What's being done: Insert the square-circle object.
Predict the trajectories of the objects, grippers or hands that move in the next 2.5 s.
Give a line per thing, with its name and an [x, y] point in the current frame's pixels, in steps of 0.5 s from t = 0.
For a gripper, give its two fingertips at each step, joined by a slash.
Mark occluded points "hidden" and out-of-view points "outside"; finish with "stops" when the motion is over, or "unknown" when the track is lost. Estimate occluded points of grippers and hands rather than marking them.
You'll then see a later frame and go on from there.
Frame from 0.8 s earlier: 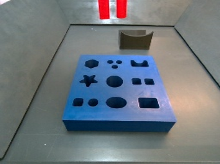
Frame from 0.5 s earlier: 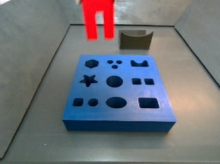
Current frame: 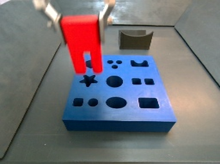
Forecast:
red square-circle peg: [84, 42] [82, 71] [81, 77] [80, 83] [82, 91] [86, 96]
robot gripper: [65, 43]/[103, 42] [65, 73]/[101, 71] [64, 79]/[99, 77] [63, 85]/[96, 84] [67, 92]/[98, 93] [71, 98]/[101, 100]

